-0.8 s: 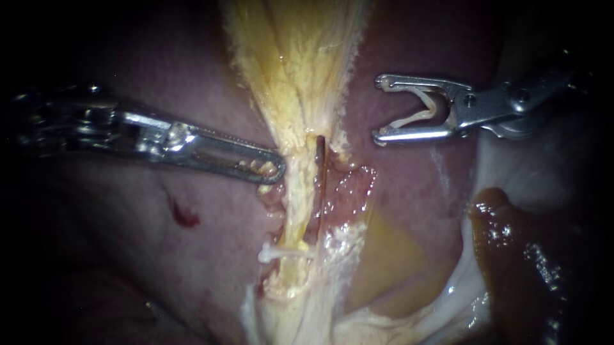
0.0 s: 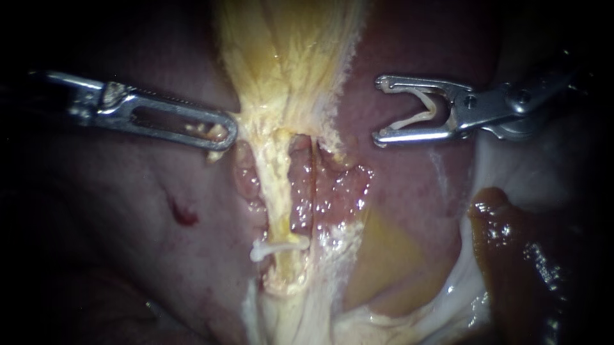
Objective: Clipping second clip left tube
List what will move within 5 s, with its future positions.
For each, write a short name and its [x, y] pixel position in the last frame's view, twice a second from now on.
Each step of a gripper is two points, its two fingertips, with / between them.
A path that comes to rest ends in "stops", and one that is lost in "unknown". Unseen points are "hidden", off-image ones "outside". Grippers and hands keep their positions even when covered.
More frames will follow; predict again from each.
white surgical clip: [408, 109] [390, 137] [372, 164] [351, 193] [324, 218] [322, 219] [309, 228] [293, 239] [278, 248] [272, 259] [270, 271]
white surgical clip: [279, 247] [278, 247] [277, 246] [276, 245] [276, 246] [276, 246] [276, 246] [274, 247] [269, 250] [266, 258] [265, 268]
pale yellow duct: [278, 206] [277, 205] [276, 205] [275, 204] [275, 204] [275, 204] [274, 204] [273, 204] [268, 206] [267, 210] [266, 216]
right gripper: [376, 83]/[374, 140] [358, 111]/[358, 168] [339, 138]/[341, 196] [317, 167]/[321, 226] [294, 194]/[294, 249] [294, 197]/[295, 248] [283, 206]/[283, 257] [268, 217]/[267, 270] [252, 227]/[249, 276] [244, 239]/[245, 288] [238, 251]/[245, 303]

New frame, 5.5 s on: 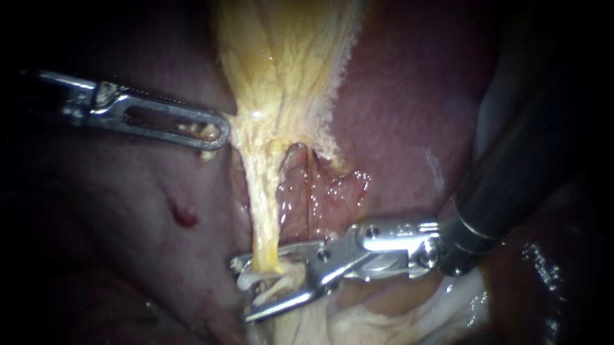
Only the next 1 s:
right gripper: [232, 264]/[245, 317] [229, 268]/[238, 305] [227, 273]/[232, 292]

